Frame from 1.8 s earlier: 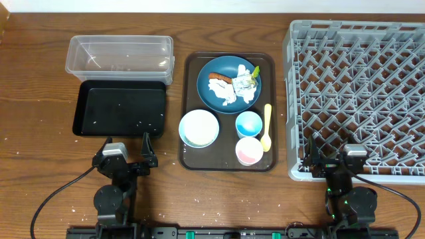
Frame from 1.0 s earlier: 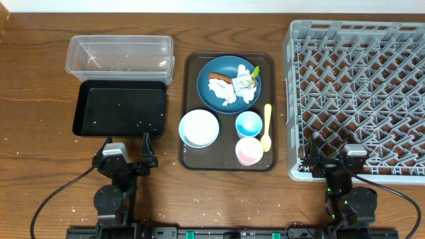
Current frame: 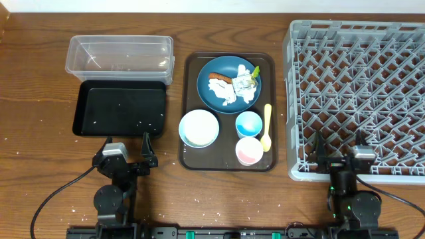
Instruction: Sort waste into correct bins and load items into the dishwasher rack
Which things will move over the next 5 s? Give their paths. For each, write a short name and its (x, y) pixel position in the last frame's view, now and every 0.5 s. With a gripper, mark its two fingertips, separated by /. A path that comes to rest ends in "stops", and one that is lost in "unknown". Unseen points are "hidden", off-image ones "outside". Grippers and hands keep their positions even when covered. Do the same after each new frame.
crumpled white napkin: (222, 91) (222, 91) (222, 91) (222, 91) (222, 91) (222, 91) (215, 80) (187, 59) (146, 53) (144, 64) (144, 66)
robot's left gripper: (112, 140)/(145, 134) (109, 133)/(143, 129) (109, 99)/(145, 94) (159, 64)/(195, 68) (198, 69)/(228, 75) (209, 86)/(228, 89) (216, 88)/(217, 88) (159, 13)/(160, 13) (129, 38)/(148, 32) (182, 50)/(205, 52) (237, 76)/(256, 89)
robot's right gripper: (318, 130)/(356, 131) (328, 123)/(370, 124) (328, 103)/(375, 99) (311, 82)/(352, 75) (305, 86)/(343, 82) (305, 88)/(343, 84) (305, 89)/(342, 85) (305, 89)/(343, 85) (305, 89)/(342, 85) (305, 89)/(343, 85) (305, 93)/(342, 89)

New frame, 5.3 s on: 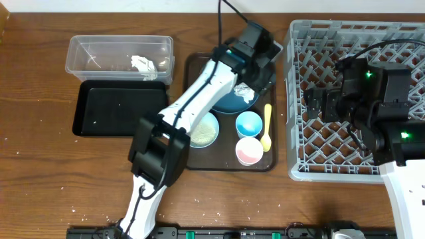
foil wrapper with green tip: hidden hidden hidden (256, 70) hidden hidden hidden (137, 59) stops
crumpled white napkin: (246, 85) (242, 84) (238, 82) (238, 82) (238, 82) (238, 82) (238, 82) (238, 82) (238, 83) (238, 83) (228, 78)
dark blue plate: (229, 84) (225, 83) (221, 81) stops
robot's left gripper: (250, 70)/(270, 83) (249, 80)/(257, 84) (253, 81)/(253, 81) (254, 75)/(254, 75) (189, 37)/(189, 37) (143, 36)/(144, 36) (146, 51)/(168, 48) (214, 64)/(234, 72) (228, 75)/(243, 85) (235, 80)/(235, 81) (220, 54)/(221, 54)

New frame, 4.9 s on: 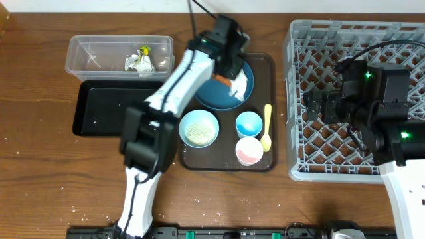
crumpled white napkin: (238, 82) (185, 62) (145, 47) (157, 56) stops
orange carrot: (222, 78) (222, 78) (222, 78) (222, 78) (222, 78) (221, 80) (208, 86) (152, 92) (120, 114) (117, 122) (115, 123)
robot's left gripper: (229, 65)/(230, 65) (151, 28)/(152, 28) (123, 47)/(132, 46) (154, 60)/(176, 52) (202, 76)/(222, 68) (207, 78)/(220, 73) (211, 75)/(216, 73) (142, 76)/(148, 73) (111, 114)/(118, 108) (121, 101)/(136, 91) (187, 118)/(205, 119)

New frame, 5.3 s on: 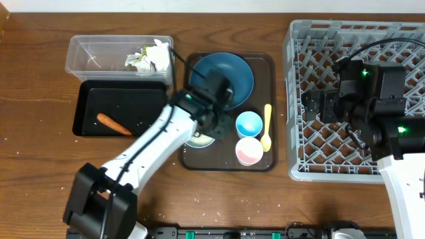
light blue bowl: (199, 129) (199, 129) (199, 129) (199, 129) (198, 127) (188, 120) (164, 106) (142, 102) (124, 99) stops
white rice: (199, 133) (199, 133) (199, 133) hidden hidden hidden (163, 111) (138, 110) (119, 110) (121, 113) (123, 114)
robot's left gripper: (205, 125)/(223, 132) (211, 132)/(224, 137) (210, 131)/(219, 134) (208, 136)/(215, 139) (211, 135)/(214, 136) (210, 132)/(210, 132) (172, 99)/(173, 99) (131, 94)/(132, 94) (119, 86)/(119, 86) stops

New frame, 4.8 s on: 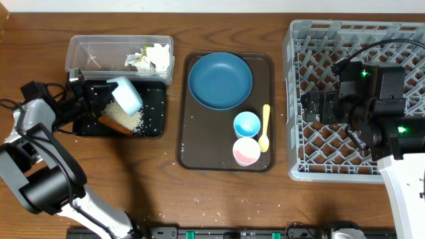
light blue bowl: (126, 96) (127, 98) (125, 95) (143, 92) (178, 107) (195, 121) (198, 125) stops
light blue cup: (247, 125) (247, 125) (247, 125) (247, 125) (247, 125) (247, 125) (247, 125) (247, 125) (247, 125) (245, 124) (241, 102)
pink cup: (246, 151) (246, 151) (246, 151) (246, 151) (246, 151) (246, 151) (246, 151) (246, 151) (246, 151) (248, 161) (252, 161)
robot's left gripper: (119, 86)/(118, 85) (120, 88)/(119, 87) (117, 84)/(117, 83) (143, 79)/(143, 79) (196, 106)/(196, 106) (213, 129)/(213, 129) (208, 126)/(220, 129) (221, 115)/(236, 120) (228, 121)/(241, 125) (234, 125)/(235, 125) (212, 90)/(212, 90)

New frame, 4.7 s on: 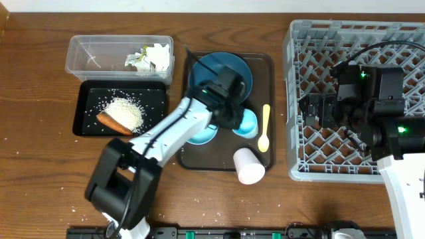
light blue cup: (244, 123) (240, 92) (240, 72) (238, 64) (234, 59) (229, 58) (256, 46) (314, 57) (322, 83) (330, 108) (338, 133)
pink cup: (249, 166) (254, 158) (258, 153) stops
robot's left gripper: (232, 119)/(233, 119) (212, 84)/(213, 84) (229, 71)/(229, 70) (230, 60)/(230, 60) (228, 58)/(228, 58) (228, 59)/(228, 57) (228, 59)/(228, 57) (228, 58)/(228, 57) (224, 67)/(226, 65) (197, 86)/(203, 82) (191, 87)/(198, 84)
robot's right gripper: (300, 102)/(336, 99) (300, 95)/(336, 92) (268, 68)/(294, 56) (245, 71)/(259, 53) (243, 71)/(250, 59) (240, 69)/(247, 56) (268, 56)/(276, 46) (320, 62)/(334, 65) (350, 106)/(370, 113) (345, 120)/(365, 126) (335, 123)/(354, 129)

